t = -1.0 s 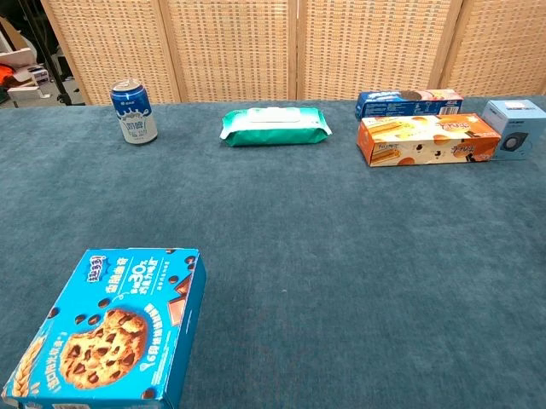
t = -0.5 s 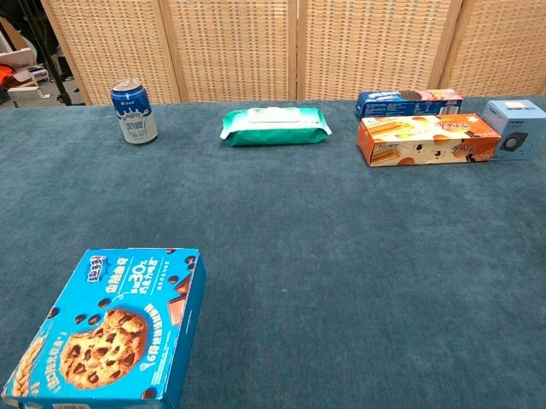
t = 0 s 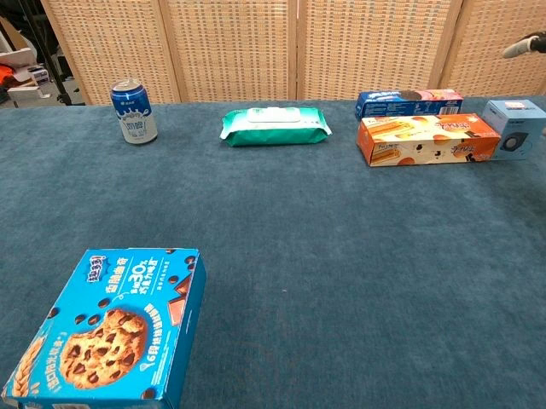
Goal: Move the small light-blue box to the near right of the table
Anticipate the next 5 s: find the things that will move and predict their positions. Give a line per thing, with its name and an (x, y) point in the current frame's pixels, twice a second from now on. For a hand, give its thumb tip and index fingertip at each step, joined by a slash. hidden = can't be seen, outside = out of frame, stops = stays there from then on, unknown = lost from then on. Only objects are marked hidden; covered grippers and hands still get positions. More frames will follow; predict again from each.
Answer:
small light-blue speaker box: (514, 130) (514, 130) (515, 130) (518, 130) (513, 113) (492, 116) (483, 187) (502, 233) stops
five-fingered robot hand: (544, 132)/(505, 55) (529, 121)/(502, 66) (520, 134)/(496, 86) (513, 128)/(501, 95) (515, 114)/(505, 80) (509, 121)/(487, 79) (503, 195)/(468, 147) (526, 236)/(478, 179) (544, 226)/(465, 141) (544, 253)/(486, 169) (544, 257)/(477, 187)

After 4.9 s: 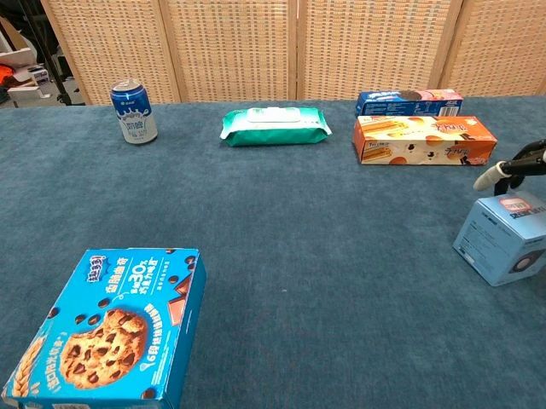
small light-blue speaker box: (505, 237) (498, 233) (526, 283) (507, 253) (503, 256) (503, 256) (503, 256) (498, 254) (474, 251) (474, 265) (473, 250)
five-fingered robot hand: (544, 260)/(476, 187) (538, 244)/(480, 187) (544, 285)/(499, 234) (525, 235)/(444, 173) (543, 243)/(461, 158) (544, 285)/(479, 195) (536, 281)/(471, 189) (522, 268)/(467, 199) (503, 244)/(442, 198) (498, 253)/(433, 217) (498, 227)/(440, 166)

